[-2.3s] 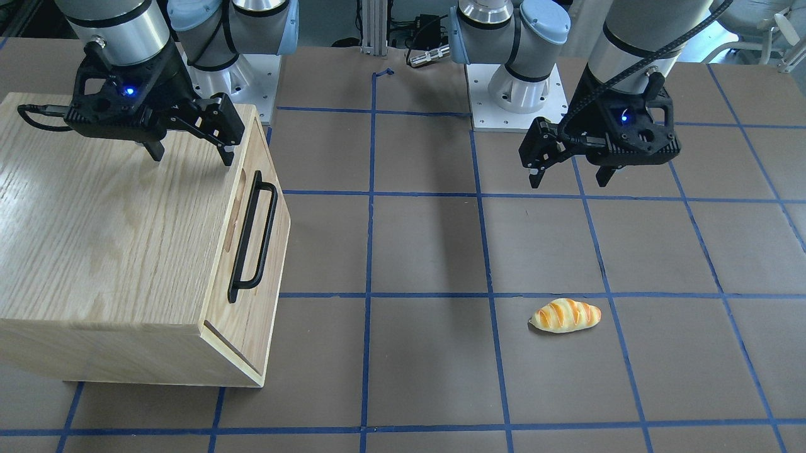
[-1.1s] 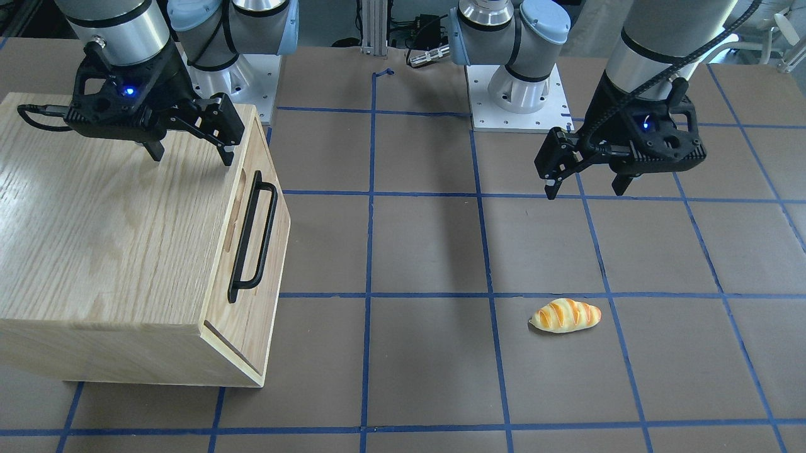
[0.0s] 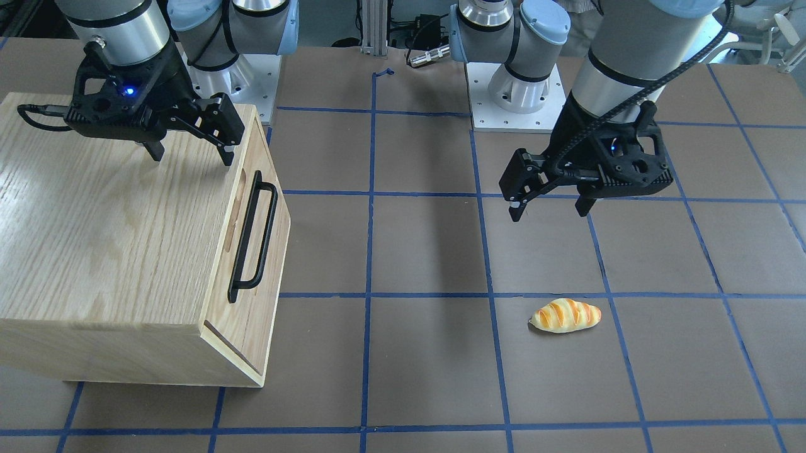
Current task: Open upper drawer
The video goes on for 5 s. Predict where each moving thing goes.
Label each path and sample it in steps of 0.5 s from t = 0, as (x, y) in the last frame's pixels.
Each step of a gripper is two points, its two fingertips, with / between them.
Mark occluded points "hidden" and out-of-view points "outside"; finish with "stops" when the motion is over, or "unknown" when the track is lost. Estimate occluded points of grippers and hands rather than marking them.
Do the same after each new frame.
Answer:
robot's left gripper: (575, 212)/(515, 217) (503, 227)/(441, 229) (432, 235)/(369, 236) (385, 244)/(324, 254) (342, 245)/(279, 256) (322, 242)/(260, 251) (318, 237)/(257, 246) (317, 238)/(256, 243) stops

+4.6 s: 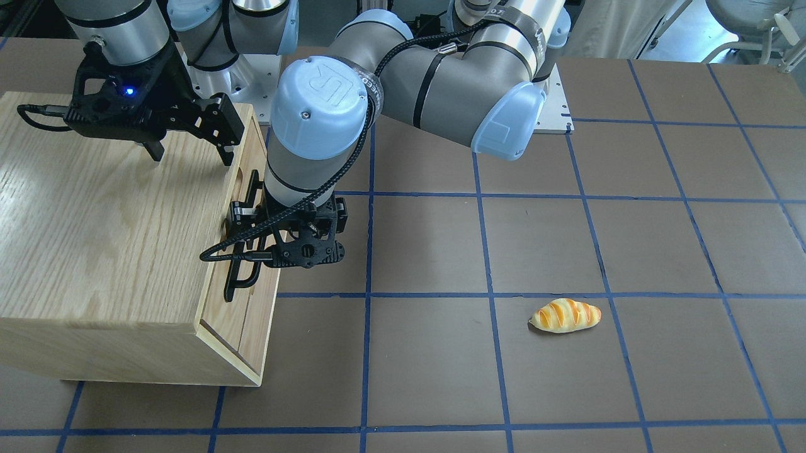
wooden upper drawer with black handle: (239, 234) (239, 234) (234, 233) (233, 233) (233, 233) (237, 234) (243, 235) (249, 236) (254, 236) (260, 237) (264, 237)
robot's left gripper: (312, 237)/(252, 242) (314, 230)/(253, 235) (307, 227)/(246, 231) (309, 231)/(249, 233) (312, 234)/(252, 235) (318, 239)/(258, 240) (327, 243)/(267, 243) (339, 247)/(279, 247) (352, 251)/(293, 252) (365, 254)/(305, 255) (378, 260)/(318, 260)

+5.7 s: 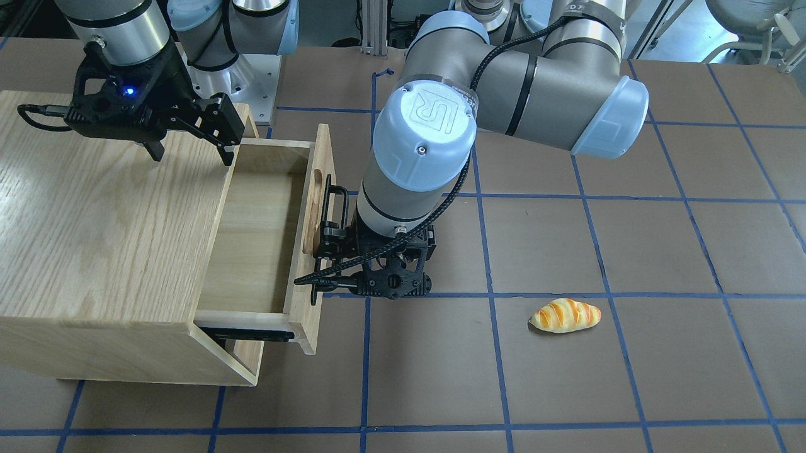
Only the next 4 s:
robot's left gripper: (395, 262)/(336, 262) (416, 263)/(356, 262) (429, 260)/(368, 259) (426, 258)/(365, 257) (429, 255)/(367, 253) (519, 243)/(454, 240) (633, 209)/(567, 215) (632, 196)/(569, 202) (607, 189)/(543, 191)

